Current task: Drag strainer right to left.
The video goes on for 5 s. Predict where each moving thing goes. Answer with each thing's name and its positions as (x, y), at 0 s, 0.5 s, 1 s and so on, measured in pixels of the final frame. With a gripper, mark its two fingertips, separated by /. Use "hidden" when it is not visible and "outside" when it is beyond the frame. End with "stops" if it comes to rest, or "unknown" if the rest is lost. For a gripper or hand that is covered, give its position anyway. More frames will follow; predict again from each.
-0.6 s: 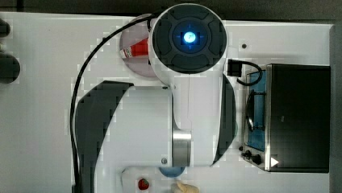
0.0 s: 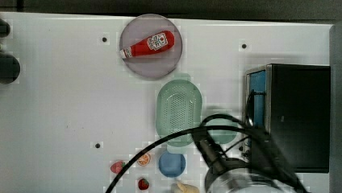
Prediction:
green oval strainer: (179, 113) (179, 113) (179, 113) (179, 113) (178, 119) (168, 115) (156, 116) (140, 121) (121, 116) (101, 112) (85, 112)
gripper: (229, 178)/(204, 138) (206, 129)/(191, 100) (181, 140)/(176, 117) (175, 118)/(171, 95) (168, 133)/(167, 112) (158, 132)/(156, 111) (140, 131)/(138, 109) (126, 136)/(125, 115) (105, 126)/(106, 104) (86, 126)/(87, 105) (69, 125)/(70, 103)

